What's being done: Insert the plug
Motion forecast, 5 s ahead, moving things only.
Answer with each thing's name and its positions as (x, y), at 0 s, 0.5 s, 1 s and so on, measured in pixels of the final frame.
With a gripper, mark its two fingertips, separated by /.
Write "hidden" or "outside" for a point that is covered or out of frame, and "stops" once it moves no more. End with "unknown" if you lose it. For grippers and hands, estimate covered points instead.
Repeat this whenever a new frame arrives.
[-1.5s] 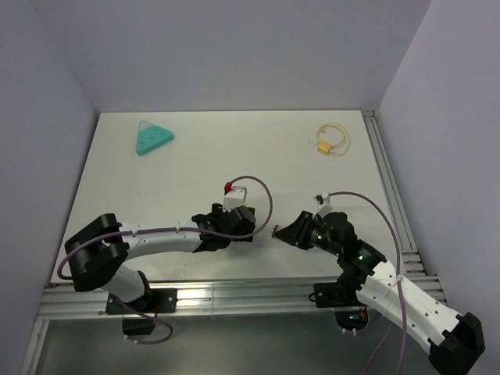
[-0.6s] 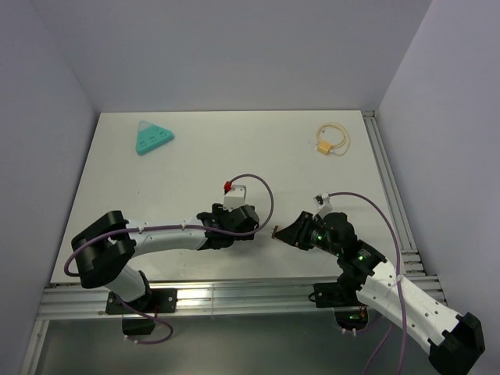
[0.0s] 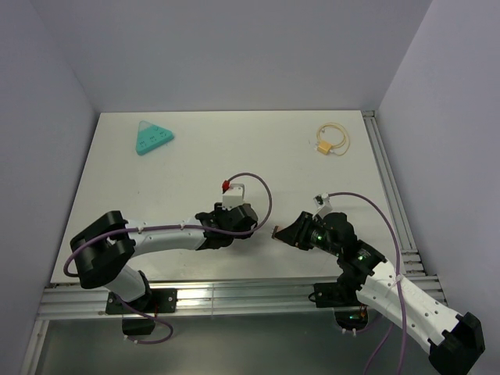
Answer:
pink plug: (279, 233) (280, 234) (281, 236) (278, 236) (271, 239) (264, 242) (261, 243) (261, 242) (260, 242) (259, 240) (257, 238)
small yellow plug: hidden hidden (259, 227) (258, 226) (256, 226) (254, 225) (253, 225) (253, 225) (253, 224) (252, 223) (248, 220)
robot's left gripper: (230, 224)/(246, 224) (232, 227)/(248, 229) (240, 237)/(253, 240) (239, 245)/(250, 248) (235, 244)/(245, 245) (238, 245)/(248, 244) stops
robot's right gripper: (276, 234)/(281, 235) (277, 237)/(282, 238) (279, 239)/(284, 240) (277, 232)/(283, 234) (262, 242)/(268, 243) (256, 243)/(263, 244) (256, 244)/(262, 245) (255, 241)/(262, 243) (255, 240)/(262, 242) (254, 239)/(260, 240) (251, 237)/(258, 238)

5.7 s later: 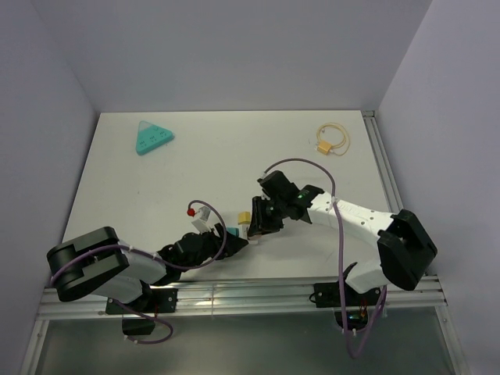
white cube socket: (243, 233) (241, 231) (240, 230) (238, 228) (236, 225) hidden hidden hidden (245, 224) stops
teal plug: (231, 233) (230, 233) (229, 232) (229, 230) hidden hidden hidden hidden (245, 211) stops
small yellow plug: (244, 218) (240, 216) (238, 214) (238, 213) (236, 211) hidden hidden hidden (251, 207) stops
robot's left gripper: (238, 243)/(247, 241) (237, 243)/(247, 240) (236, 242)/(245, 239) (235, 243)/(246, 240) (229, 235)/(244, 232) (236, 228)/(252, 225) (231, 226)/(257, 224) (221, 227)/(244, 227) (225, 227)/(244, 233) (228, 232)/(246, 240) (230, 235)/(247, 243)
robot's right gripper: (250, 233)/(256, 234) (247, 234)/(254, 234) (245, 232)/(252, 231) (244, 220)/(257, 218) (266, 200)/(284, 199) (284, 215)/(301, 215) (292, 195)/(309, 199) (314, 155)/(331, 163) (312, 145)/(328, 153) (317, 140)/(331, 147) (319, 144)/(330, 150)

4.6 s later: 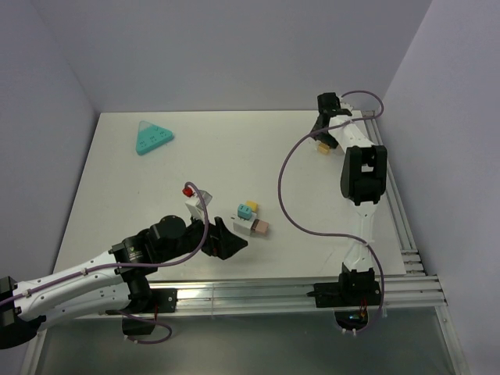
orange charger plug with cable: (324, 148) (324, 148) (324, 171) (299, 205) (287, 228) (278, 241) (274, 243) (272, 243) (271, 242) (263, 242) (258, 248)
robot's left gripper: (229, 233)/(247, 241) (230, 235)/(247, 244) (231, 235)/(246, 241) (246, 243)/(257, 245) (262, 241)/(274, 243) (256, 238)/(273, 236) (259, 241)/(275, 238) (263, 243)/(274, 241) (267, 244)/(271, 243) (258, 243)/(261, 244) (254, 245)/(256, 248)
robot's right gripper: (318, 140)/(331, 147) (321, 144)/(330, 149) (321, 167)/(331, 172) (294, 211)/(304, 213) (282, 238)/(289, 237) (273, 249)/(281, 246) (269, 248)/(277, 244) (268, 249)/(275, 245) (266, 250)/(273, 244) (264, 248)/(275, 241) (263, 257)/(269, 250)

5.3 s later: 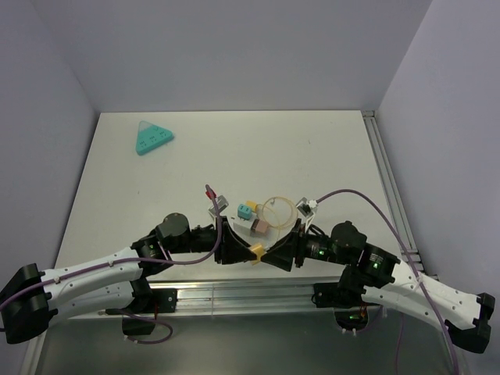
orange charger plug with cable: (257, 252) (257, 256) (256, 261) (255, 265) (256, 264) (257, 263) (275, 240) (293, 219) (296, 219) (292, 222) (287, 230)
robot's left gripper: (255, 251)/(256, 255) (256, 253)/(257, 257) (255, 260)/(255, 264) (255, 263)/(255, 267) (256, 261)/(256, 265) (256, 262)/(256, 266) (243, 233)/(255, 246) (221, 208)/(246, 207) (214, 211)/(214, 211) (233, 210)/(233, 210) (236, 225)/(236, 225)
robot's right gripper: (261, 257)/(266, 249) (260, 253)/(262, 249) (257, 262)/(258, 257) (258, 264)/(258, 260) (257, 262)/(258, 254) (256, 262)/(256, 260) (271, 235)/(275, 234) (295, 214)/(301, 216) (297, 217)/(303, 218) (294, 219)/(299, 220) (287, 228)/(292, 228)

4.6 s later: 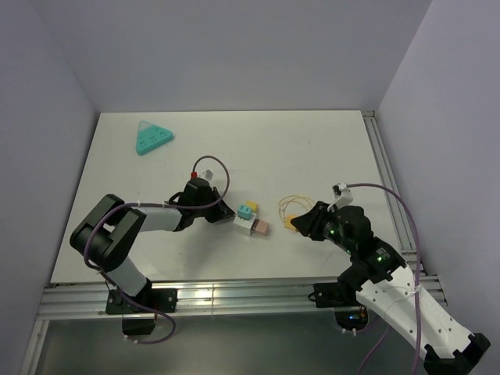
pink plug: (261, 227) (264, 216) (265, 211) (256, 206) (250, 203) (249, 203) hidden hidden hidden hidden hidden
small yellow plug: (251, 207) (242, 214) (240, 218) (235, 221) (233, 224) stops
orange charger plug with cable: (291, 223) (286, 232) (279, 234) (269, 221) (274, 210) (290, 211) (295, 214) (297, 216) (297, 216) stops
robot's left gripper: (234, 213)/(234, 213) (238, 229)/(238, 229) (247, 238)/(247, 238) (237, 236)/(237, 236) (218, 224)/(236, 219) (228, 212)/(253, 208) (231, 220)/(257, 218) (234, 219)/(259, 218) (236, 218)/(258, 218) stops
robot's right gripper: (293, 220)/(298, 221) (286, 233)/(292, 235) (279, 229)/(284, 231) (269, 217)/(275, 218) (272, 206)/(278, 207) (294, 210)/(300, 212) (297, 213)/(304, 215) stops

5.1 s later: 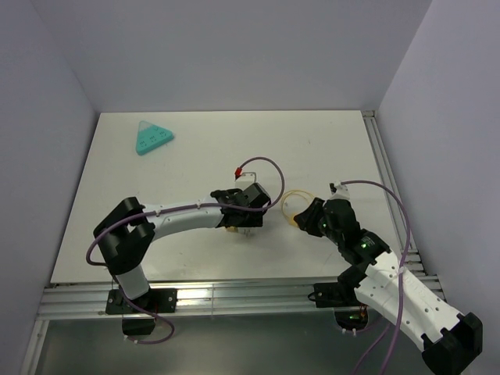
white cube socket: (246, 223) (248, 227) (251, 230) (254, 230) (251, 228) (251, 228) (250, 229) (248, 228) (249, 227) (252, 229) (252, 230)
orange charger plug with cable: (295, 220) (292, 222) (284, 226) (277, 231) (270, 231) (266, 229) (263, 229) (261, 229) (262, 228) (266, 231) (268, 233)
robot's right gripper: (296, 217)/(302, 219) (294, 219)/(300, 220) (285, 223)/(290, 223) (276, 229)/(281, 230) (269, 228)/(274, 229) (266, 225)/(271, 227) (264, 226)/(269, 228) (260, 227)/(265, 229) (261, 223)/(265, 224) (267, 229)/(272, 230) (269, 230)/(274, 231)

